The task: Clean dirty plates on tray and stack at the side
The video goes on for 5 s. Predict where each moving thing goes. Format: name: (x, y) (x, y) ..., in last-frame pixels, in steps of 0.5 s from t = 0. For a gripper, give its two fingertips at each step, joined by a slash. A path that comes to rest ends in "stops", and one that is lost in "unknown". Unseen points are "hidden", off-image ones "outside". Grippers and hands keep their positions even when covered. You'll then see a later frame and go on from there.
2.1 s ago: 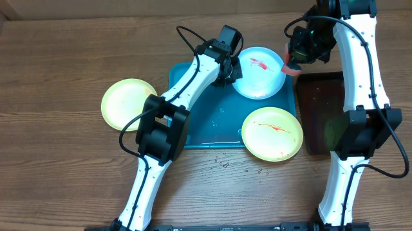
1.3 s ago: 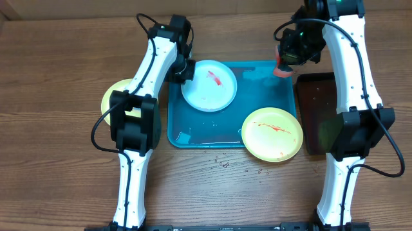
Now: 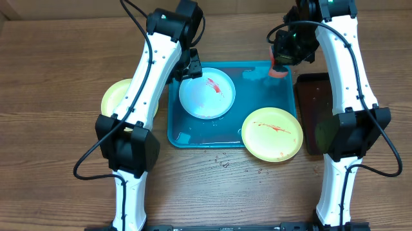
light blue plate: (207, 93) (207, 93) (207, 93) (209, 92) (211, 94) (214, 98) (218, 102) stops
pink sponge: (277, 65) (277, 64) (277, 63) (274, 62) (258, 65) (240, 83) (222, 100) (215, 112) (236, 105) (218, 97) (217, 99)
robot's left gripper: (173, 82)/(192, 77) (174, 96)/(190, 88) (179, 108)/(189, 101) (186, 102)/(188, 100) (187, 104)/(187, 104) (187, 104)/(188, 104) (190, 109)/(190, 109) (195, 111)/(195, 111) (193, 110)/(193, 109) stops
robot's right gripper: (277, 63)/(277, 63) (277, 62)/(277, 62) (277, 60)/(277, 60) (275, 60)/(275, 60) (255, 64)/(255, 64) (232, 86)/(232, 86) (229, 101)/(229, 101) (211, 122)/(211, 122) (239, 102)/(239, 102) (214, 97)/(214, 97) (214, 94)/(214, 94)

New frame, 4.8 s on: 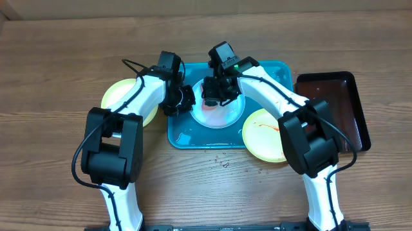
pink sponge: (209, 99) (227, 98) (232, 107) (211, 100) (224, 98) (228, 107) (213, 106) (210, 99) (231, 87) (251, 75) (265, 68)
robot's left gripper: (191, 109)/(192, 109) (191, 109)/(192, 109) (192, 110)/(192, 110) (189, 109)/(189, 109) (190, 110)/(190, 110) (191, 109)/(191, 109) (190, 109)/(190, 109) (191, 109)/(191, 109) (193, 110)/(194, 109) (190, 108)/(202, 104) (198, 106)/(198, 106)
robot's right gripper: (209, 97)/(209, 97) (230, 96)/(230, 96) (231, 105)/(231, 105) (209, 98)/(209, 98) (226, 96)/(226, 96) (232, 108)/(232, 108) (204, 105)/(205, 105) (214, 93)/(214, 93) (242, 101)/(242, 101) (243, 69)/(243, 69) (271, 66)/(271, 66)

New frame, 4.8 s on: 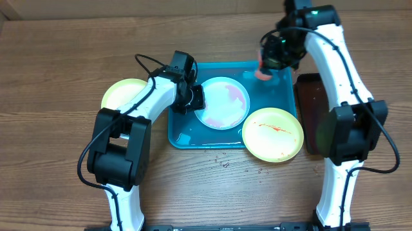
light blue plate: (221, 103) (212, 86) (203, 72) (194, 67) (193, 64) (193, 63) (188, 64) (160, 69) (126, 93) (122, 101) (130, 104)
robot's left gripper: (195, 107)/(203, 105) (197, 104)/(197, 104) (171, 65)/(171, 65) (171, 61)/(171, 61) (174, 59)/(175, 59) (180, 61)/(180, 61) (177, 66)/(177, 66) (127, 76)/(128, 76) (101, 111)/(101, 111) (102, 121)/(102, 121) (110, 129)/(122, 117)

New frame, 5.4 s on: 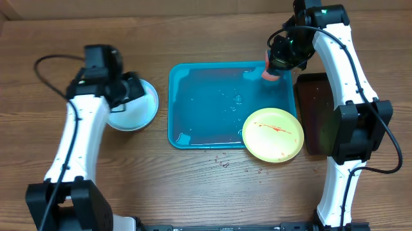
yellow plate: (273, 135) (273, 135) (273, 135) (273, 135) (271, 135) (257, 127) (250, 122) (249, 121) (250, 121) (248, 109) (239, 105)
robot's left gripper: (129, 93)/(146, 86) (220, 103)/(236, 103) (239, 118)/(250, 119) (247, 123)/(252, 124) (248, 121)/(253, 122) (238, 114)/(244, 115) (219, 85)/(225, 86) (216, 107)/(219, 107) (218, 120)/(225, 118) (223, 112)/(223, 112) (211, 99)/(211, 99)

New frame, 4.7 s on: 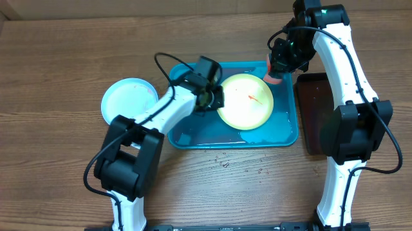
yellow plate: (245, 101) (235, 108) (229, 112) (228, 112) (226, 113) (226, 113) (231, 111) (239, 108) (241, 109) (238, 110) (233, 107)
pink sponge: (272, 72) (273, 72) (273, 73) (273, 73) (273, 72) (273, 72) (265, 80) (252, 94) (242, 108) (249, 115) (240, 114)
robot's left gripper: (216, 101)/(216, 101) (209, 99)/(209, 99) (199, 87)/(214, 95) (202, 115)/(212, 112) (204, 116)/(208, 114) (198, 121)/(205, 117) (208, 112)/(208, 112) (214, 109)/(214, 109) (215, 112)/(215, 112) (212, 114)/(212, 114) (207, 112)/(207, 112)
robot's right gripper: (273, 70)/(273, 70) (273, 71)/(273, 71) (273, 71)/(273, 71) (273, 70)/(273, 71) (273, 70)/(273, 70) (273, 70)/(273, 70) (273, 71)/(273, 71) (253, 87)/(253, 87) (246, 108)/(246, 108) (246, 121)/(246, 121) (249, 103)/(249, 103)

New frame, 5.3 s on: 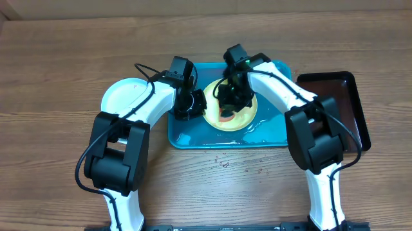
yellow plate: (230, 105) (234, 108) (229, 98) (233, 112) (230, 116) (231, 105) (231, 95) (230, 96) (231, 96) stops
pink sponge: (226, 112) (245, 120) (242, 98) (225, 107) (224, 124) (240, 110) (240, 101) (238, 103) (234, 104) (222, 101) (247, 92)
robot's left gripper: (205, 113)/(205, 113) (208, 113)/(208, 113) (207, 114)/(207, 114) (207, 120)/(207, 120) (203, 115)/(203, 115) (203, 115)/(203, 115) (195, 112)/(209, 107) (203, 103)/(212, 100) (205, 101)/(206, 101) stops
robot's right gripper: (225, 110)/(225, 110) (248, 120)/(248, 120) (241, 95)/(241, 95) (223, 104)/(223, 104) (224, 124)/(224, 124) (246, 101)/(246, 101) (239, 101)/(239, 101) (239, 102)/(239, 102) (233, 104)/(233, 104) (220, 95)/(220, 95) (248, 91)/(248, 91)

